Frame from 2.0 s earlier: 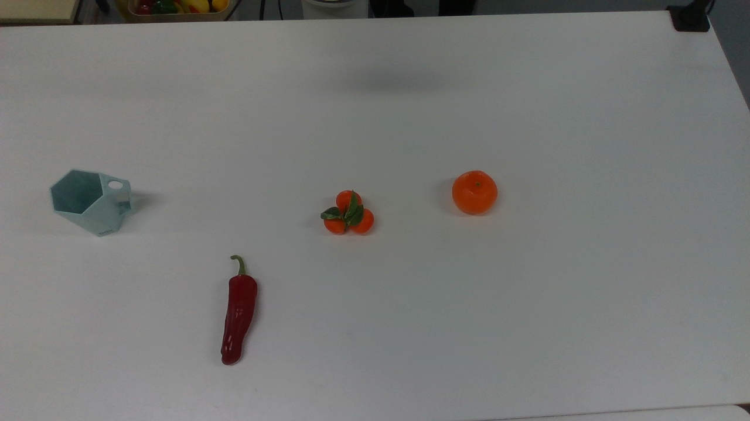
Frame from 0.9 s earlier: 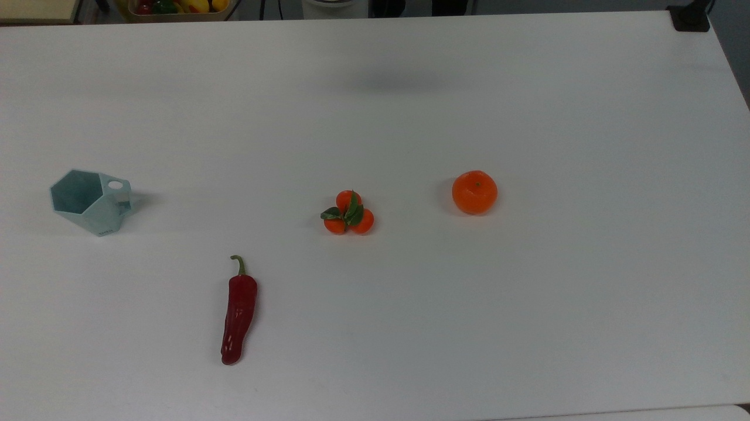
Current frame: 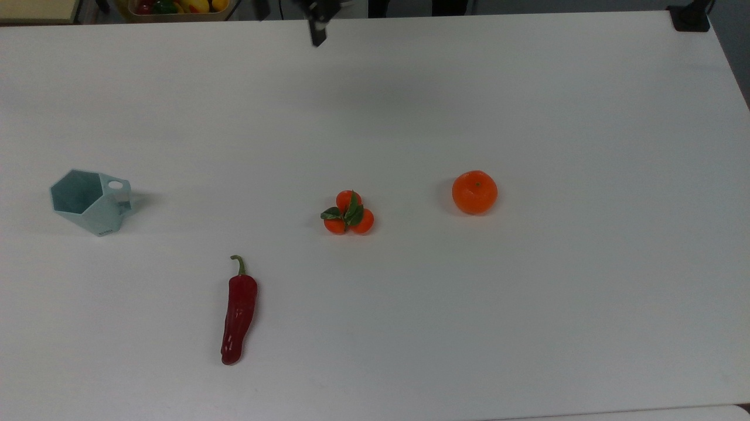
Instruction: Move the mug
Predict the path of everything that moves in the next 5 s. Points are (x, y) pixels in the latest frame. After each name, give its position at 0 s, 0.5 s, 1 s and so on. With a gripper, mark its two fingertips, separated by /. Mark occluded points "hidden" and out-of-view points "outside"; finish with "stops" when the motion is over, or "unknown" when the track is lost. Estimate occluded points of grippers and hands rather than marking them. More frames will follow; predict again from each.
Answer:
light blue hexagonal mug: (91, 202) (91, 202) (91, 202) (91, 202) (91, 202) (91, 202) (91, 202) (89, 201) (85, 203) (76, 207) (69, 197)
gripper: (265, 19)/(316, 41) (198, 76)/(236, 106) (161, 113)/(189, 145) (143, 148)/(162, 176) (132, 168)/(148, 193) (124, 178)/(140, 203) (120, 183)/(134, 204) (120, 186)/(135, 208) (118, 193)/(129, 210) (118, 198)/(125, 207) (107, 194)/(114, 202)

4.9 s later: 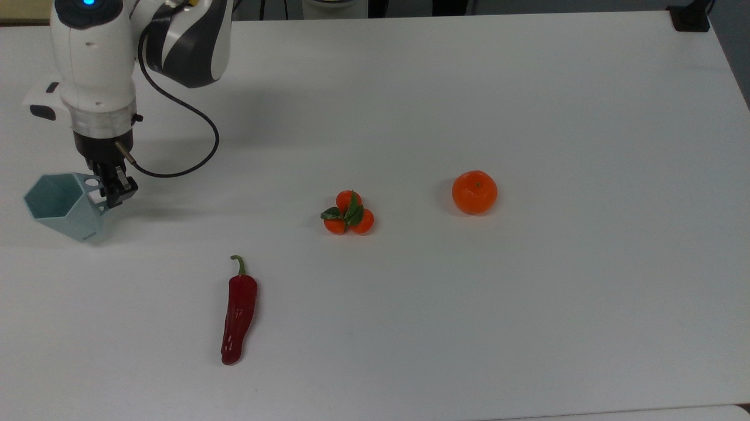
light blue hexagonal mug: (66, 207) (81, 167) (172, 103) (270, 67) (299, 86) (310, 103) stops
gripper: (109, 197)/(116, 206) (122, 158)/(131, 167) (195, 86)/(209, 91) (271, 45)/(286, 45) (296, 60)/(309, 59) (304, 88)/(316, 87) (306, 95)/(318, 94) (299, 96)/(325, 93) (290, 87)/(336, 83) (289, 59)/(342, 55) outside

